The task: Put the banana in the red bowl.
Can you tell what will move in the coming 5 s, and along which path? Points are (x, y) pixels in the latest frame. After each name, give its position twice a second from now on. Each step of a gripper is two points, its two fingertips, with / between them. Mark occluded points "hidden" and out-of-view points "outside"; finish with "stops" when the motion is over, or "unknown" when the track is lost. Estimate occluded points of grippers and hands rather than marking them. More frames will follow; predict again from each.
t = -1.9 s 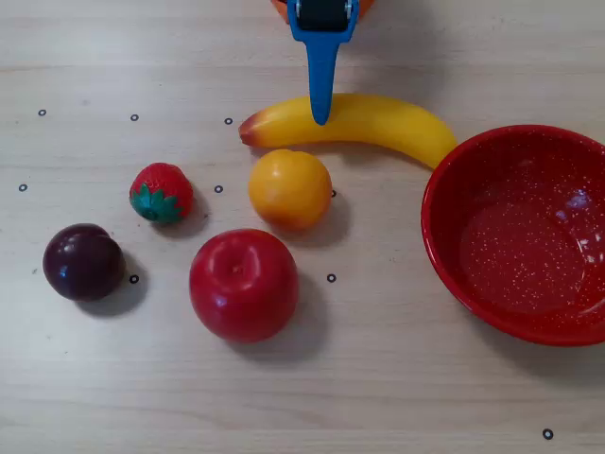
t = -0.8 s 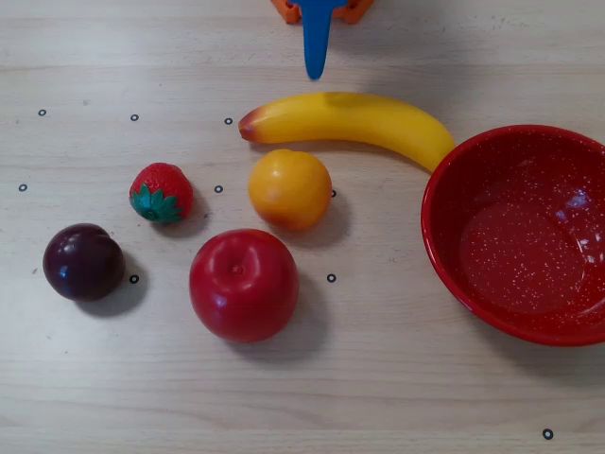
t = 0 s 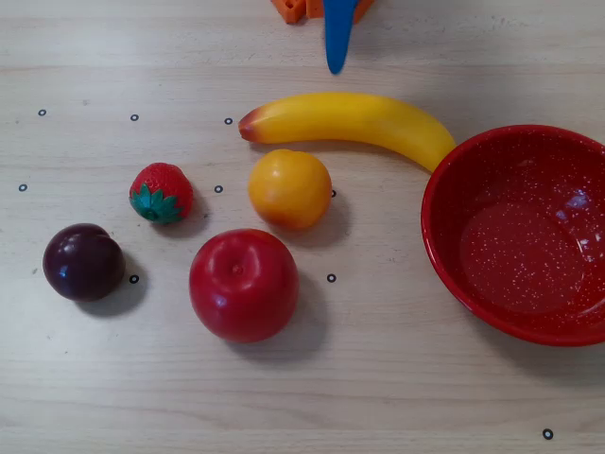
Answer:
yellow banana: (353, 126) (353, 126) (353, 126) (353, 126) (353, 126) (353, 126) (353, 126) (353, 126) (347, 141) (341, 141) (334, 132)
yellow-orange peach: (290, 190) (290, 190) (290, 190) (290, 190) (290, 190) (289, 190) (285, 189) (281, 189) (277, 192) (277, 198) (277, 203)
blue gripper: (336, 72)/(336, 68) (334, 126)/(335, 120) (333, 152)/(334, 145) (333, 173)/(335, 165) (335, 187)/(337, 178) (336, 199)/(338, 187) (334, 203)/(337, 184) (325, 197)/(342, 130) (323, 201)/(353, 106) (327, 182)/(352, 108) (328, 157)/(349, 102)

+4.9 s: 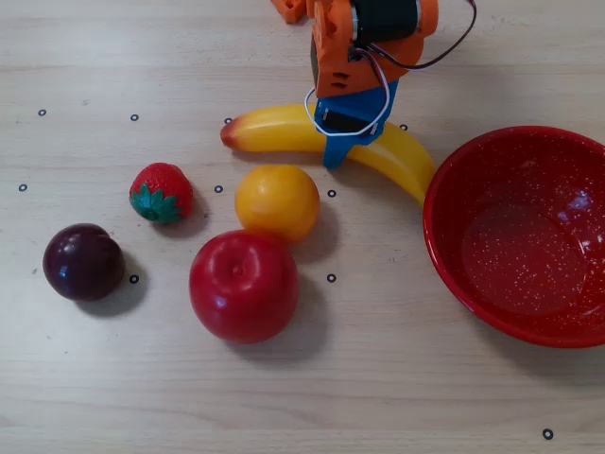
yellow banana: (336, 141) (330, 95) (327, 65) (335, 66) (394, 97) (467, 135) (539, 172) (527, 256) (525, 273) stops
blue gripper: (330, 166)/(351, 110) (323, 121)/(342, 70) (324, 88)/(342, 42) (326, 91)/(344, 39) (392, 126)/(389, 74) (474, 165)/(444, 118) (557, 205)/(499, 161) (539, 208)/(502, 185) (477, 188)/(454, 173) (405, 162)/(394, 152) (333, 137)/(333, 131)

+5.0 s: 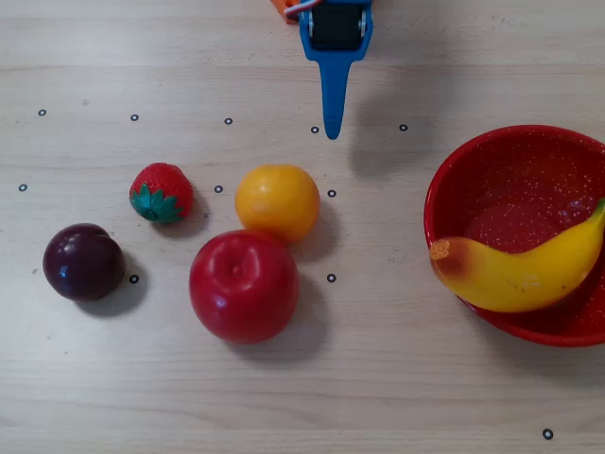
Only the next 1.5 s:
blue gripper: (333, 137)/(333, 131) (330, 128)/(330, 122) (328, 123)/(328, 117) (328, 123)/(328, 117)

